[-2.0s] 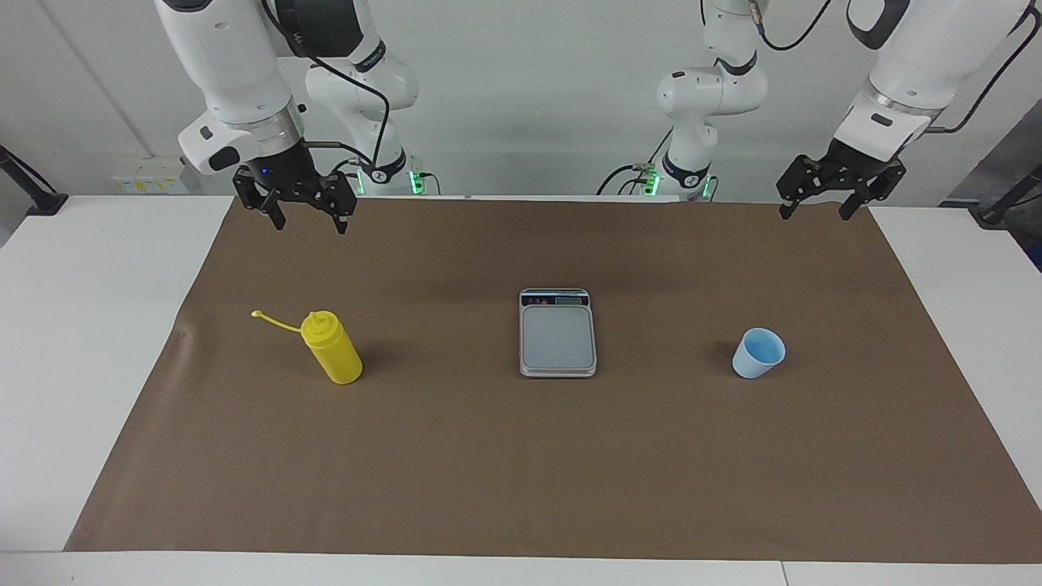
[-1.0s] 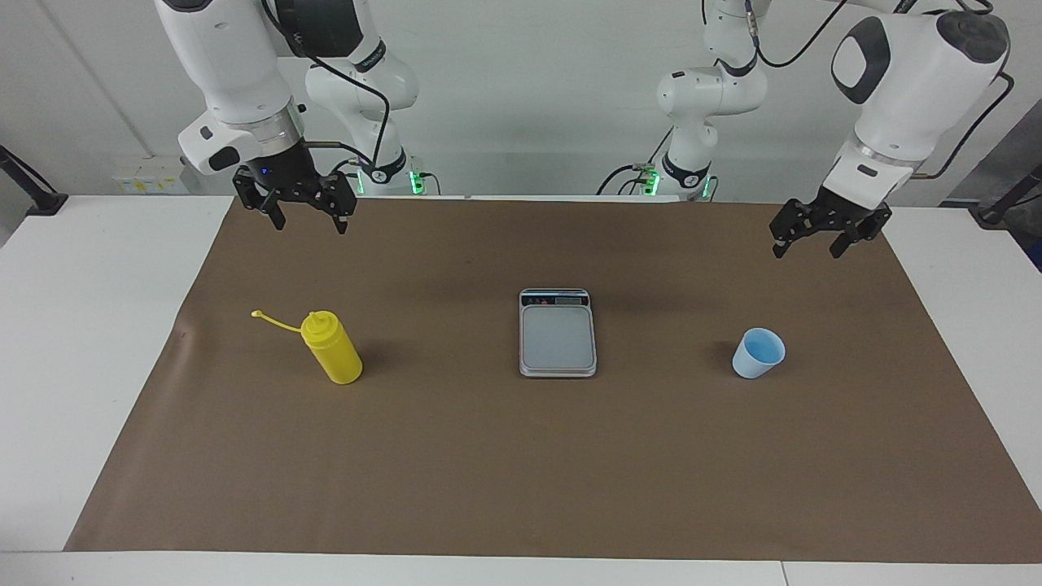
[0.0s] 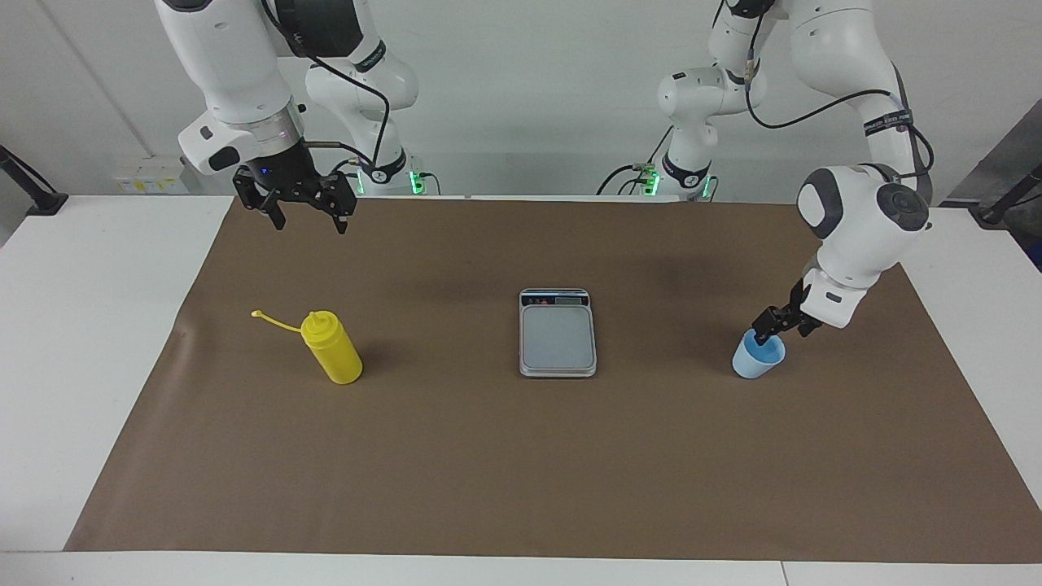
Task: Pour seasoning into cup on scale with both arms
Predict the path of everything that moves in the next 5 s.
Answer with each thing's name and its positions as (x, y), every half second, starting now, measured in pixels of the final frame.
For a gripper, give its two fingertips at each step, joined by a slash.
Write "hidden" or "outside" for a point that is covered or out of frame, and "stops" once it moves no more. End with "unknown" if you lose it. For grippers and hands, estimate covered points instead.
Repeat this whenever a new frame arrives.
light blue cup: (757, 353) (758, 354) (759, 351) (748, 338) (682, 315) (594, 312) (565, 328) stops
robot's left gripper: (763, 342)/(803, 333) (752, 348)/(789, 338) (764, 348)/(770, 347) (783, 343)/(784, 342) (697, 316)/(698, 315) (602, 307)/(604, 307) (581, 330)/(582, 330) (572, 326)/(574, 326) (563, 327)/(578, 325) (628, 321)/(675, 314) (709, 283)/(760, 277)

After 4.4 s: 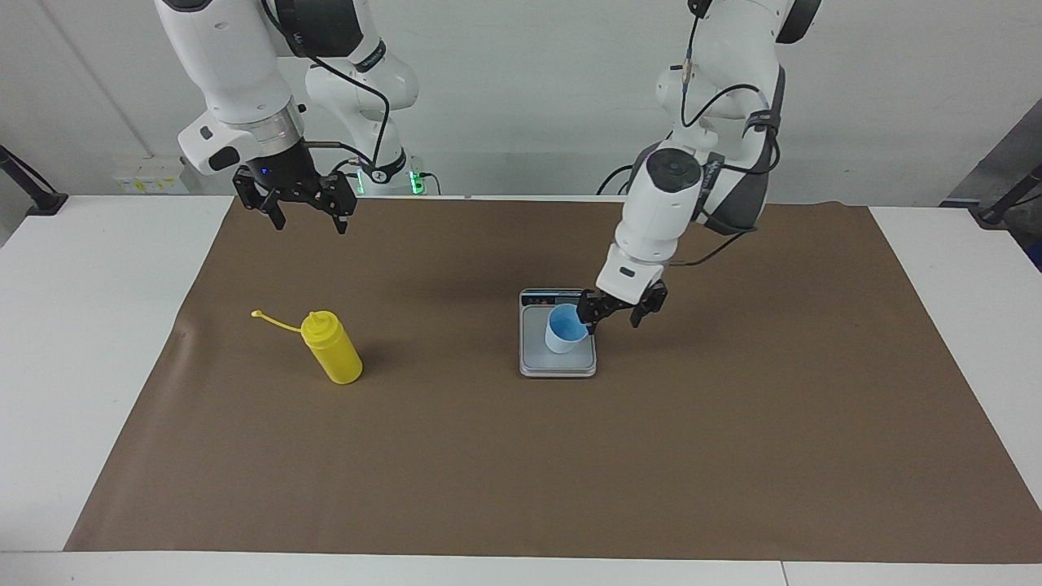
yellow squeeze bottle: (331, 347) (331, 347) (331, 347) (331, 347) (331, 347) (331, 347) (331, 347) (331, 347) (333, 347) (335, 345) (371, 358)
robot's left gripper: (596, 331)/(636, 324) (689, 294)/(739, 288) (749, 260)/(801, 254) (805, 245)/(860, 242) (793, 233)/(849, 232) (796, 214)/(854, 213) stops
robot's right gripper: (283, 225)/(340, 229) (284, 220)/(340, 224) (258, 222)/(312, 231) (237, 237)/(266, 262) (221, 273)/(229, 306) (238, 305)/(237, 343) (272, 327)/(266, 367) (316, 334)/(307, 377) (333, 336)/(323, 378) (340, 329)/(335, 364) (362, 345)/(355, 374)

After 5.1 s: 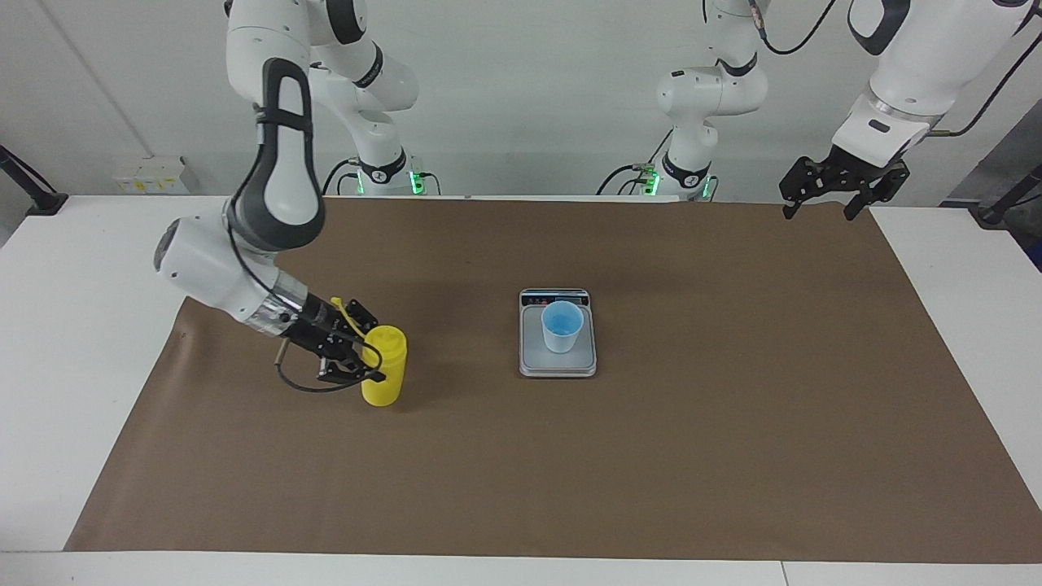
yellow squeeze bottle: (383, 363) (434, 364) (465, 364) (487, 363) (488, 361) (485, 358) (492, 361) (490, 366) (500, 363) (500, 365) (518, 360)
robot's right gripper: (389, 352)/(381, 378) (457, 351)/(456, 373) (467, 351)/(474, 371) (486, 351)/(502, 366) (487, 347)/(505, 360) (485, 343)/(506, 355) (492, 350)/(512, 363) (491, 357)/(511, 370) (501, 353)/(522, 365) (501, 353)/(521, 366) (519, 349)/(537, 361)

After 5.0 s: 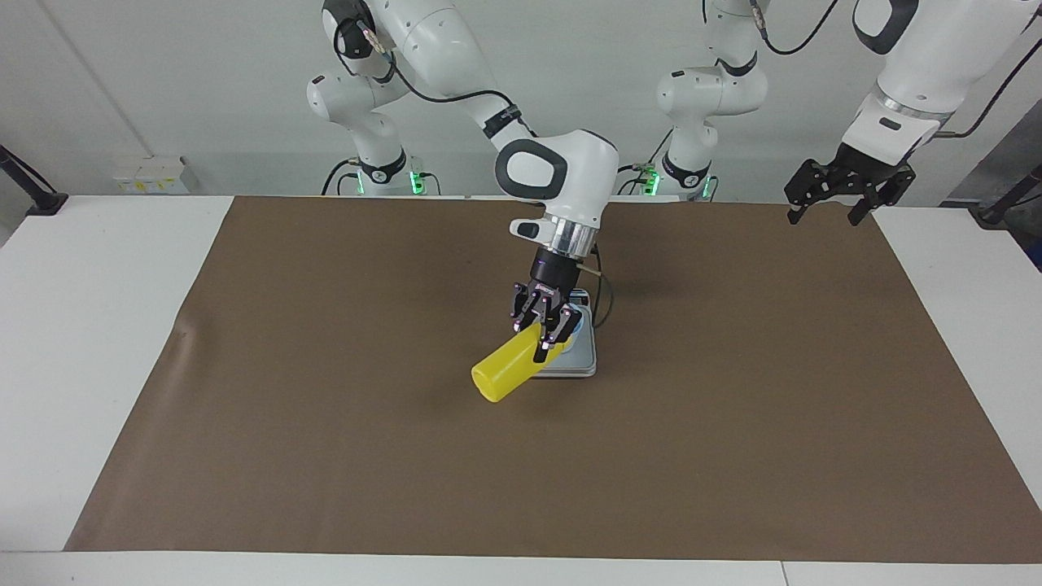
yellow squeeze bottle: (518, 360) (505, 345) (493, 329) (462, 316) (413, 312) (363, 308) (346, 311) (340, 316) stops
robot's right gripper: (519, 349)/(537, 361) (508, 334)/(518, 348) (500, 318)/(501, 335) (472, 306)/(464, 326) (432, 304)/(418, 327) (371, 298)/(360, 322) (347, 297)/(338, 320) (347, 306)/(341, 329) stops

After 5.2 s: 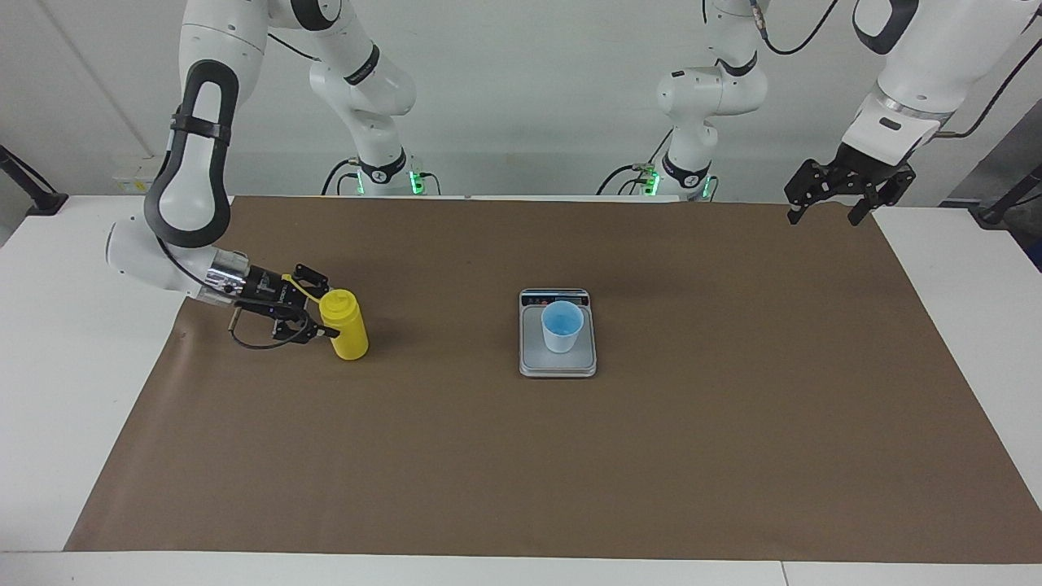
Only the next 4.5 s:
robot's right gripper: (346, 304)/(339, 334) (331, 305)/(325, 337) (300, 298)/(302, 332) (264, 290)/(283, 317) (265, 280)/(302, 298) (282, 282)/(332, 294) (280, 252)/(334, 263) (271, 215)/(330, 223) (272, 229)/(330, 233) (274, 230)/(332, 233)

